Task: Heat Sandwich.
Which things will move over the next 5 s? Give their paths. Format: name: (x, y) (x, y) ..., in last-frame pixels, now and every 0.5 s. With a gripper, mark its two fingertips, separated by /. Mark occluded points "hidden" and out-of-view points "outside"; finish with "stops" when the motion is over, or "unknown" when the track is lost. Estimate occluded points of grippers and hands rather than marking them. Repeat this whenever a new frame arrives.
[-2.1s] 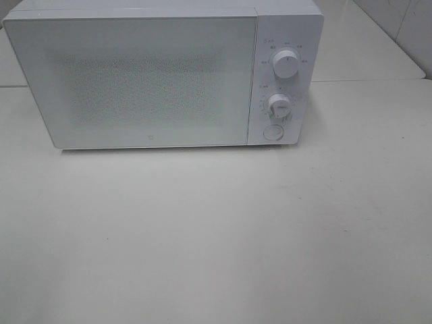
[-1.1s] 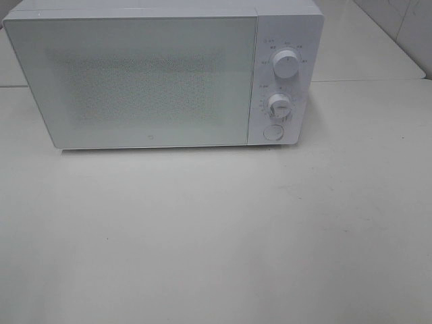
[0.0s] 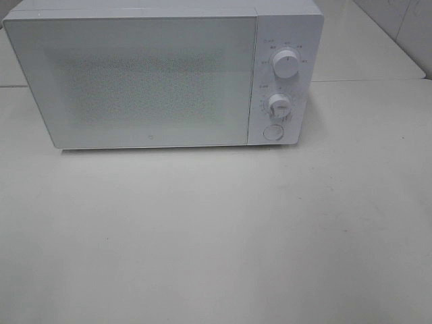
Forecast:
black robot gripper: outside outside (396, 39)/(399, 44) (354, 56)/(357, 61) (321, 95)/(324, 97) (288, 133)/(292, 133) (294, 135)/(297, 137) (301, 137)/(302, 140) (306, 142)/(306, 146) (306, 144)/(306, 148) (297, 155)/(297, 159)

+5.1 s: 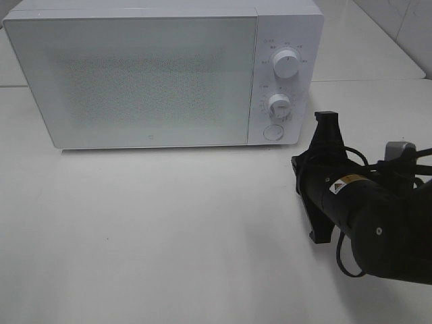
white microwave door: (140, 82) (140, 82) (140, 82) (140, 82) (140, 82) (140, 84) (133, 96) (98, 131) (79, 151) (76, 154) (76, 154)
black robot gripper: (294, 158)/(294, 162) (282, 142)/(282, 146) (279, 135)/(279, 139) (277, 131)/(277, 135) (274, 129)/(274, 133) (272, 129)/(272, 134) (271, 129)/(271, 133) (271, 129)/(271, 133) (271, 129)/(271, 133) (271, 128)/(271, 132) (275, 127)/(275, 131)

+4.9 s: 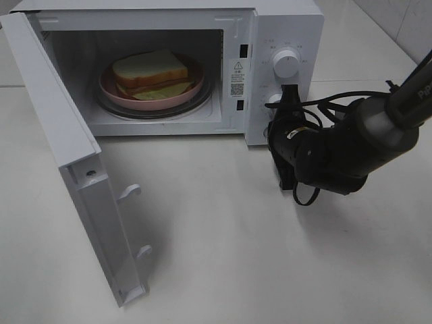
black robot gripper: (272, 126)/(272, 130) (288, 132)/(288, 136) (289, 146)/(291, 150) (290, 161)/(293, 164) (292, 176)/(296, 178) (320, 179)/(331, 183) (323, 167)/(331, 169) (315, 171)/(327, 164) (288, 164)/(298, 145) (244, 146)/(248, 118) (218, 139)/(220, 108)

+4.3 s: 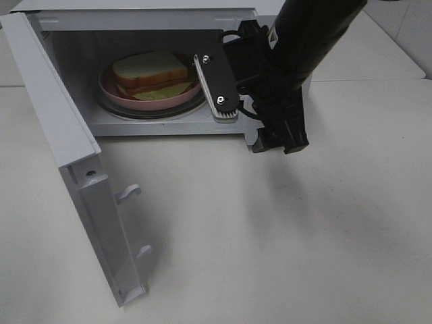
pink plate: (152, 82) (152, 82) (152, 82) (152, 82) (152, 82) (156, 82) (162, 81) (163, 82) (162, 84) (162, 88) (158, 90)
sandwich: (152, 75) (152, 75) (152, 75) (152, 75) (152, 75) (156, 75) (162, 75) (163, 75) (165, 78) (167, 80) (162, 83)
black robot gripper: (254, 149)/(259, 122) (228, 142)/(231, 112) (202, 134)/(204, 102) (183, 128)/(183, 96) (174, 123)/(174, 95) (171, 117)/(171, 97) (174, 111)/(174, 102) (174, 110)/(174, 103) (177, 112)/(177, 105) (182, 115)/(182, 108) (189, 120)/(189, 114)

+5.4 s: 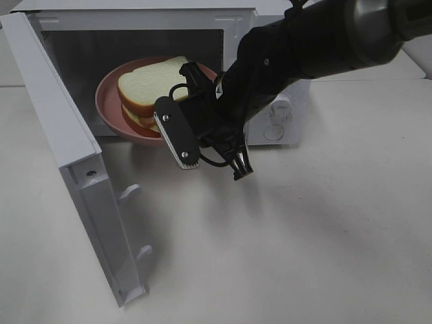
pink plate: (161, 101) (184, 111) (215, 121) (249, 141) (283, 160) (326, 149) (368, 138) (405, 137) (431, 142) hidden hidden
sandwich: (162, 93) (185, 103) (217, 113) (256, 131) (296, 150) (337, 139) (378, 128) (411, 128) (431, 133) hidden hidden
black robot gripper: (198, 132)/(198, 126) (229, 144)/(229, 138) (270, 156)/(270, 150) (314, 180)/(314, 172) (358, 203)/(358, 195) (389, 190)/(389, 182) (420, 177)/(420, 169) outside outside outside (428, 220)/(429, 214)

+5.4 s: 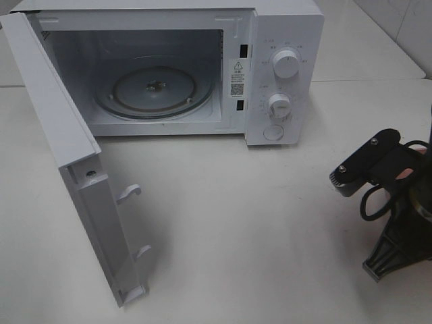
black robot gripper: (412, 220)/(417, 215) (400, 221)/(405, 216) (394, 223)/(400, 219) (394, 223)/(400, 219) (386, 233)/(407, 215) (367, 232)/(406, 208) (367, 218)/(405, 196) (389, 191)/(417, 170) (429, 174)/(431, 155) outside outside

